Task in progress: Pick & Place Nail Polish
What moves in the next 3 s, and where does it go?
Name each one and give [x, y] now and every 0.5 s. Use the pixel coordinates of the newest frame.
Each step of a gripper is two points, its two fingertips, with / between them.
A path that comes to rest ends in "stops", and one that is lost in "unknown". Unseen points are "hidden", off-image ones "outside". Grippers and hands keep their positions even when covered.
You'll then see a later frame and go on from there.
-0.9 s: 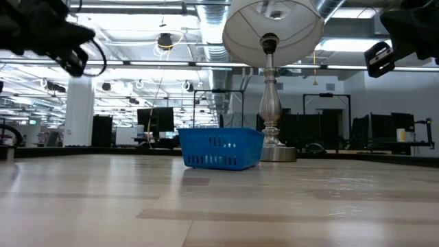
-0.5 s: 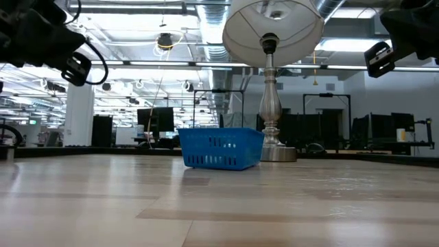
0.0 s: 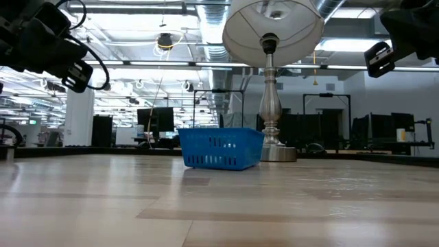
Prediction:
robot's left gripper: [85, 51]/[85, 51] [85, 54]/[85, 54] [86, 44]/[85, 44] [86, 42]/[86, 41] stops

